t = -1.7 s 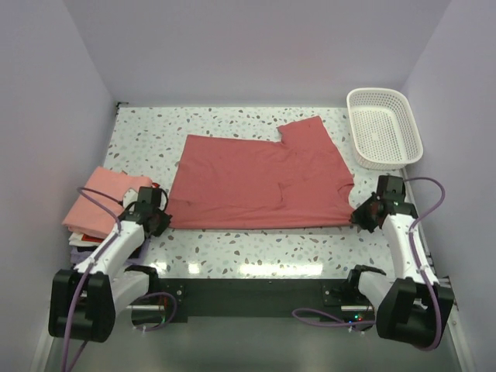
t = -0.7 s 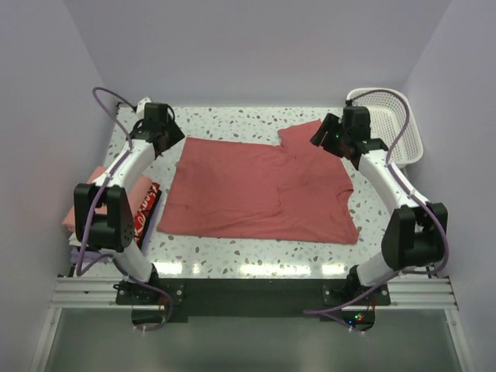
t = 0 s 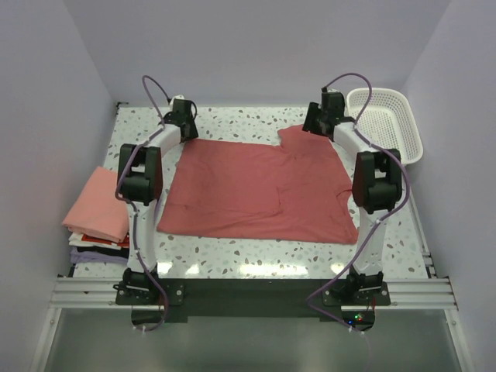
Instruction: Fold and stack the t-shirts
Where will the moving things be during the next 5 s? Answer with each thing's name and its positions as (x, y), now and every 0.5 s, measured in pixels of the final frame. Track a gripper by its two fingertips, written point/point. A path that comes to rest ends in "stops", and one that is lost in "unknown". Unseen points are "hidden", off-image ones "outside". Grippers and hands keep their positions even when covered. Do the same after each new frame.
red t-shirt: (262, 188) (262, 188) (262, 188) (262, 188) (262, 188) (262, 188) (262, 188) (261, 188) (259, 189) (258, 195) (257, 201)
robot's left gripper: (181, 138)/(192, 135) (183, 133)/(194, 131) (189, 134)/(198, 132) (190, 138)/(193, 137) (191, 138)/(191, 138) (191, 138)/(191, 138) (191, 139)/(191, 139) (190, 138)/(190, 138) (184, 133)/(184, 133) (179, 148)/(179, 148) (175, 168)/(175, 168)
robot's right gripper: (304, 127)/(315, 129) (306, 126)/(316, 129) (312, 124)/(323, 127) (313, 126)/(324, 129) (317, 123)/(327, 127) (317, 124)/(320, 125) (319, 126)/(319, 126) (329, 117)/(329, 117) (333, 128)/(333, 128) (346, 142)/(346, 142) (343, 179)/(343, 179)

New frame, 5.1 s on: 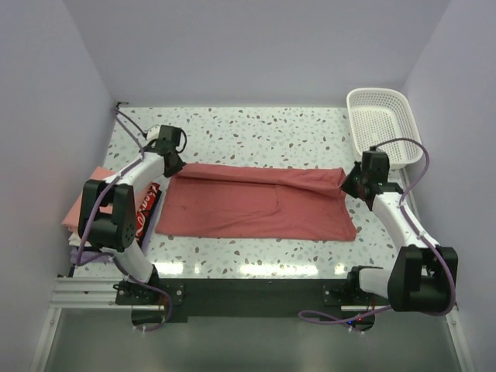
robot's left gripper: (174, 170)/(174, 170) (172, 176)/(172, 176) (170, 183)/(170, 183) (169, 188)/(169, 188) (163, 198)/(171, 192) (173, 189)/(185, 180) (186, 186)/(199, 179) (187, 187)/(199, 181) (187, 189)/(199, 183) (188, 192)/(200, 186) (188, 196)/(200, 190)
robot's right gripper: (342, 186)/(342, 186) (344, 188)/(344, 188) (341, 204)/(341, 204) (339, 210)/(339, 210) (333, 219)/(339, 223) (316, 193)/(325, 197) (299, 185)/(311, 187) (295, 187)/(303, 189) (298, 191)/(298, 191) (294, 198)/(294, 198) (284, 214)/(285, 214)

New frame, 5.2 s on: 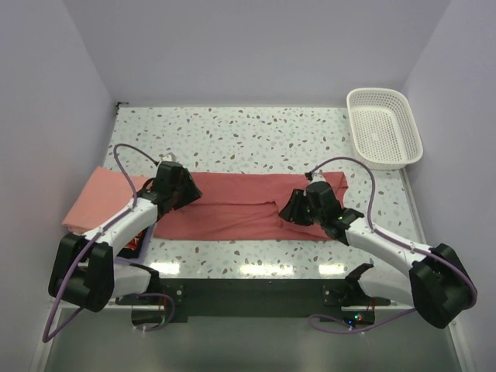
red t-shirt: (256, 206) (255, 206) (256, 203) (259, 205) (262, 207) (265, 207) stops
robot's left gripper: (188, 199)/(201, 193) (208, 210)/(212, 209) (217, 215)/(218, 215) (234, 229)/(235, 229) (281, 239)/(282, 239) (286, 232)/(287, 232) (279, 219)/(286, 218) (250, 192)/(259, 190) (266, 165)/(275, 165) stops
robot's right gripper: (280, 214)/(288, 215) (307, 204)/(318, 209) (312, 209)/(322, 214) (303, 176)/(313, 179) (276, 147)/(289, 146) (268, 143)/(287, 139) (270, 128)/(293, 127) (285, 192)/(300, 193) (279, 227)/(288, 227) (274, 251)/(282, 250) (271, 260)/(280, 258)

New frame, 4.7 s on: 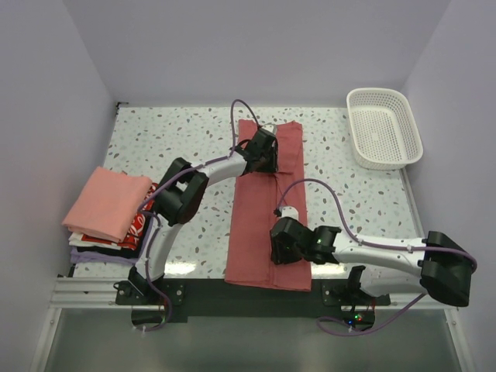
robot's left gripper: (269, 167)/(277, 168) (269, 167)/(277, 168) (269, 167)/(277, 168) (269, 167)/(277, 168) (270, 166)/(277, 167) (270, 166)/(277, 166) (270, 166)/(278, 166) (258, 148)/(273, 146) (215, 226)/(226, 224) (214, 266)/(223, 265) (220, 274)/(228, 273)
robot's right gripper: (272, 258)/(280, 256) (271, 266)/(278, 264) (273, 271)/(277, 270) (278, 272)/(278, 272) (276, 275)/(276, 275) (274, 276)/(274, 276) (262, 274)/(274, 269) (290, 263)/(307, 260) (300, 285)/(314, 286) (297, 287)/(308, 290) (302, 285)/(312, 288)

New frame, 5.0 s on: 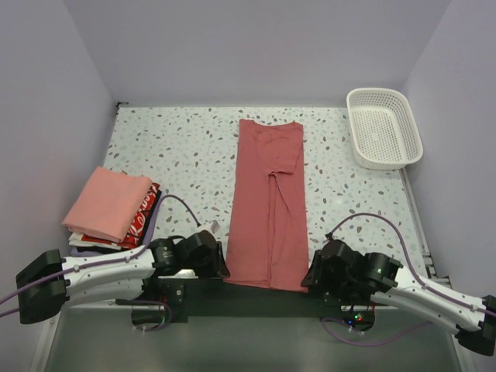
red t-shirt: (268, 207) (268, 207) (270, 201) (270, 188) (270, 175) (270, 174) (270, 173) (270, 173) (270, 173) (273, 171) (275, 170)
robot's left gripper: (221, 274)/(229, 274) (227, 276)/(231, 276) (245, 257)/(245, 257) (253, 205)/(253, 205) (248, 182)/(249, 182) (245, 176)/(245, 176) (242, 176)/(244, 175) (235, 164)/(241, 162) (253, 182)/(253, 182) (244, 176)/(244, 176) (243, 173)/(243, 173)
robot's right gripper: (302, 285)/(311, 288) (303, 283)/(306, 284) (301, 261)/(301, 261) (292, 210)/(292, 210) (295, 187)/(295, 187) (299, 182)/(299, 182) (300, 180)/(302, 181) (300, 167)/(308, 170) (283, 190)/(287, 191) (296, 180)/(300, 182) (291, 176)/(295, 177)

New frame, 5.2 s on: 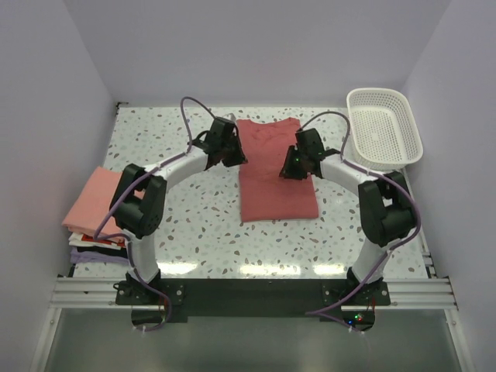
red t-shirt: (275, 170) (277, 170) (279, 170) (279, 170) (279, 170) (276, 181) (270, 203) (268, 212) stops
robot's left gripper: (247, 161)/(247, 161) (252, 174)/(252, 174) (256, 171)/(256, 171) (260, 170)/(260, 170) (254, 171)/(254, 171) (250, 181)/(250, 181) (237, 207)/(237, 207) (227, 211)/(233, 210) (220, 236)/(228, 235) (234, 249)/(240, 248) (254, 257)/(255, 257)
robot's right gripper: (281, 174)/(285, 175) (274, 169)/(280, 171) (280, 162)/(290, 164) (301, 162)/(307, 164) (303, 168)/(309, 169) (301, 177)/(306, 180) (298, 206)/(303, 209) (302, 208)/(313, 213) (302, 245)/(313, 250) (301, 249)/(308, 252) (271, 256)/(274, 257)

